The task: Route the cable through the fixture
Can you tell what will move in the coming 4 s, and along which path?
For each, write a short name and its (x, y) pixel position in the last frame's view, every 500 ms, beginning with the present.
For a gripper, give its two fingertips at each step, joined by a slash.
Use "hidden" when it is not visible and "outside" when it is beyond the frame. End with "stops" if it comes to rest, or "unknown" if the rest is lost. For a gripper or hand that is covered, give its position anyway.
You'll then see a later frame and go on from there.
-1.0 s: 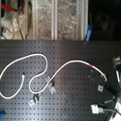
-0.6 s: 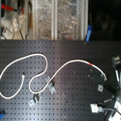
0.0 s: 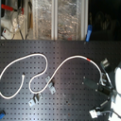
white cable with red band: (43, 73) (43, 73) (43, 73) (43, 72) (43, 72) (42, 71) (42, 70) stops
robot's right gripper: (105, 89)/(105, 87) (104, 87)/(104, 86) (102, 86)/(102, 84) (101, 84)/(101, 83) (100, 82)/(100, 81) (99, 81)/(99, 80) (95, 80)/(95, 79) (94, 79)/(94, 78) (90, 79)/(90, 78)

